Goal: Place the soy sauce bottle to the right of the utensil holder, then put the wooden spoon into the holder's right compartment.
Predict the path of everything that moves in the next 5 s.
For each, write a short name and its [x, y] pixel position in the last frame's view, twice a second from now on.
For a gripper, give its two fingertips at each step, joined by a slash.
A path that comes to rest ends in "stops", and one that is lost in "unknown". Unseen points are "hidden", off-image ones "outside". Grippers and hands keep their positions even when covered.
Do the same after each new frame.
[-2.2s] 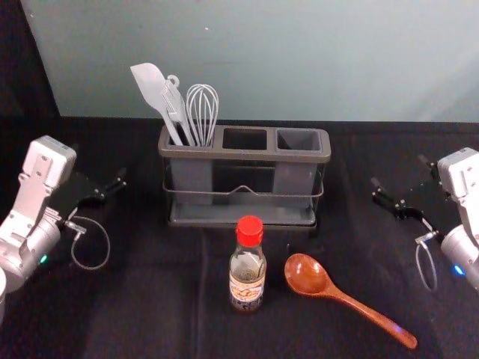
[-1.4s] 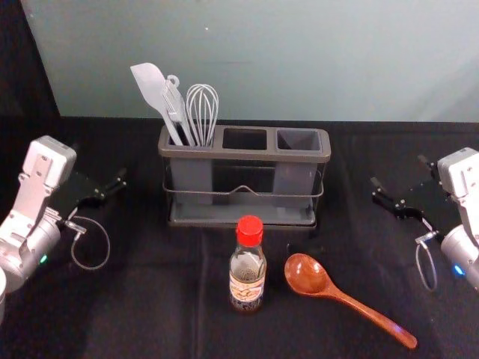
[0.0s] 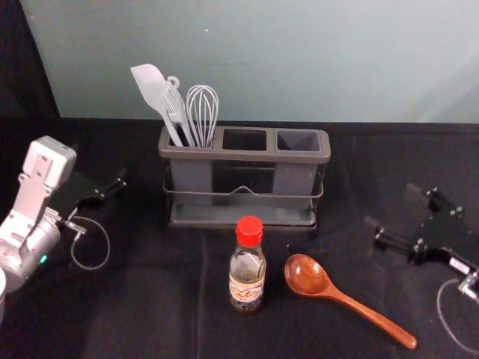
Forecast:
soy sauce bottle with red cap: [248, 267] [248, 267] [248, 267] [248, 267] [247, 267] [246, 268] [252, 267] [291, 256] [330, 245] [367, 224] [372, 198]
robot's right gripper: [366, 226]/[404, 194] [308, 257]/[341, 212] [265, 275]/[295, 224] [240, 277]/[269, 227] [228, 268]/[259, 222] [231, 264]/[256, 225] [238, 254]/[250, 235] [243, 250]/[255, 232] [310, 229]/[322, 211] [381, 201]/[395, 188] [385, 172]/[399, 163]

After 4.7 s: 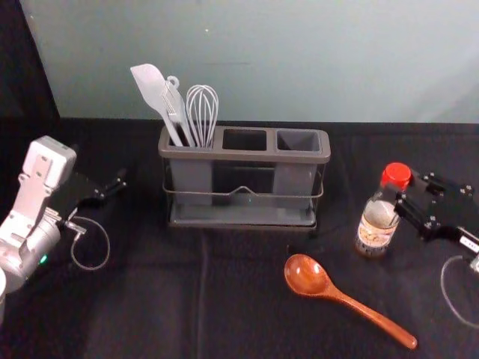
soy sauce bottle with red cap: [381, 213] [366, 187] [353, 171] [345, 170] [342, 174] [345, 175] stops
robot's right gripper: [388, 188]/[402, 176] [376, 162]/[390, 153] [352, 145]/[366, 135] [349, 144]/[362, 135] [346, 149]/[359, 140] [350, 148]/[363, 140] [351, 149]/[364, 141] [345, 152]/[368, 138] [340, 156]/[375, 135] [348, 151]/[385, 128] [372, 160]/[410, 125]

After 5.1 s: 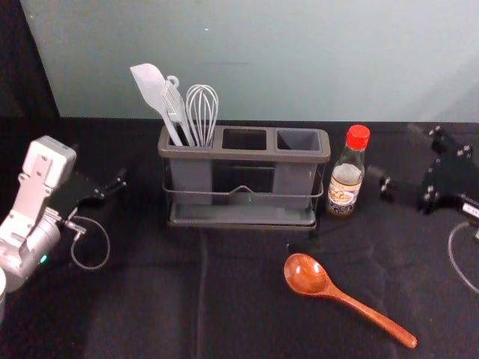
wooden spoon: [341, 297] [341, 297] [341, 297] [341, 297] [341, 297] [341, 297] [341, 290] [337, 256] [334, 221] [331, 176] [322, 101]
robot's right gripper: [370, 175]/[406, 135] [331, 286]/[353, 239] [317, 303]/[339, 261] [303, 303]/[325, 262] [297, 297]/[320, 258] [292, 297]/[315, 259] [290, 297]/[313, 259] [292, 294]/[311, 262] [286, 269]/[307, 237] [284, 155]/[316, 120] [285, 65]/[327, 36]

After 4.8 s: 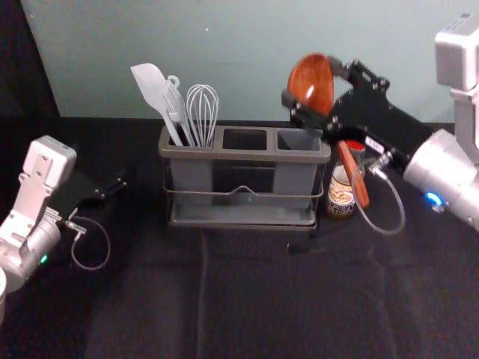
wooden spoon: [329, 122] [311, 69] [290, 49] [290, 48] [287, 58] [288, 80] [290, 102] [292, 117] [292, 123] [289, 129] [287, 135]
robot's right gripper: [286, 96]/[325, 64] [275, 36]/[318, 12] [257, 17]/outside [257, 18]/[299, 0] [253, 29]/[294, 10] [249, 52]/[289, 33] [257, 76]/[296, 58] [262, 91]/[300, 73] [263, 94]/[301, 76] [259, 96]/[305, 75] [261, 89]/[308, 65]

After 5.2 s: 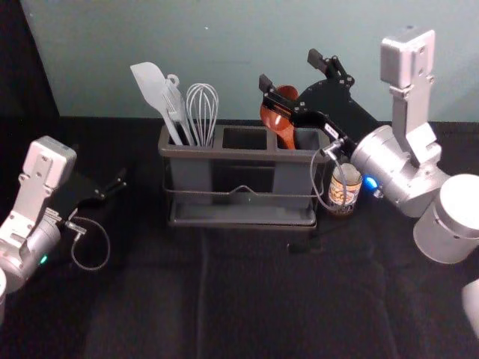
robot's right gripper: [262, 82]/[309, 57] [285, 100]/[329, 71] [331, 156]/[370, 126] [341, 209]/[376, 182] [324, 226]/[359, 202] [329, 220]/[367, 196] [333, 214]/[372, 190] stops

